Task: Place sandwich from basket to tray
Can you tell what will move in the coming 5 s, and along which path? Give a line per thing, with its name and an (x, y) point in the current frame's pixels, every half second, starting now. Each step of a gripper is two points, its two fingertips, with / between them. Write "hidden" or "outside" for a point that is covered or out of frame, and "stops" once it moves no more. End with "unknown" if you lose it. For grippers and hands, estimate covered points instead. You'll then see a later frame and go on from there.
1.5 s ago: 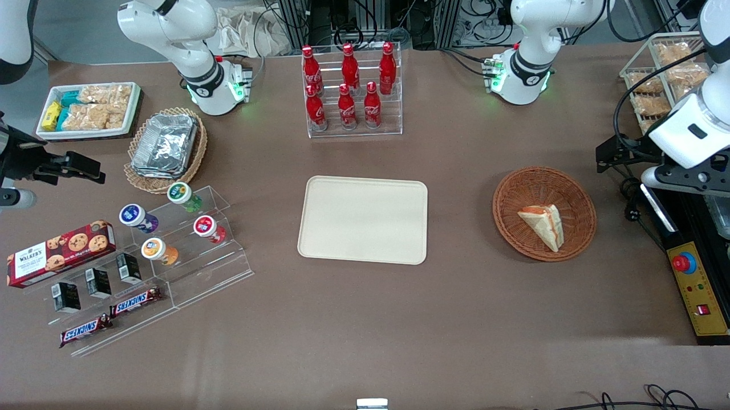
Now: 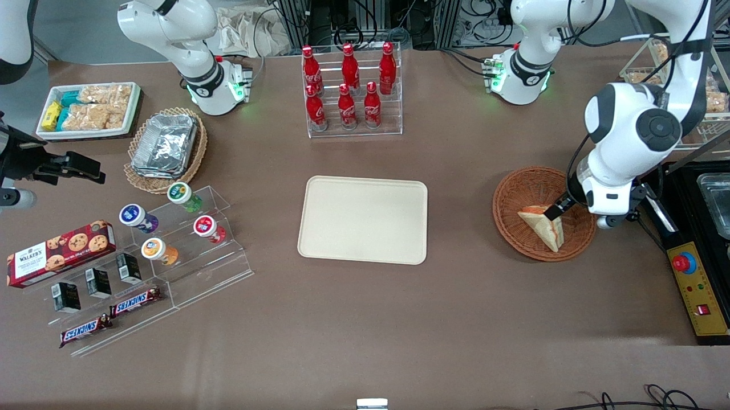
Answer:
triangular sandwich: (544, 224) (544, 224) (544, 224) (547, 224) (545, 216) (541, 204) (523, 200) (465, 216) (410, 231) stops
gripper: (550, 216)/(572, 195) (548, 226)/(568, 204) (542, 227)/(559, 205) (542, 221)/(552, 208) (566, 211)/(572, 206) (591, 182)/(600, 179) (505, 189)/(513, 187) (429, 209)/(437, 208) (408, 219)/(415, 218) (411, 222)/(421, 220) (398, 231)/(427, 221)

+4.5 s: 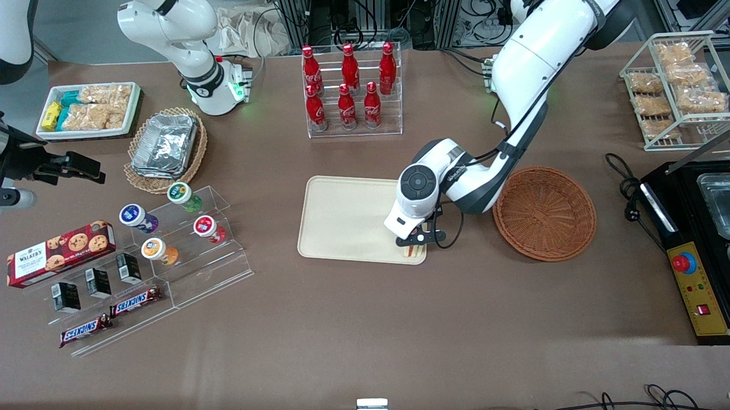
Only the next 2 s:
gripper: (411, 222)/(422, 220) (398, 231)/(427, 221) (428, 242)/(457, 225) (508, 219)/(546, 203) (596, 197)/(640, 195)

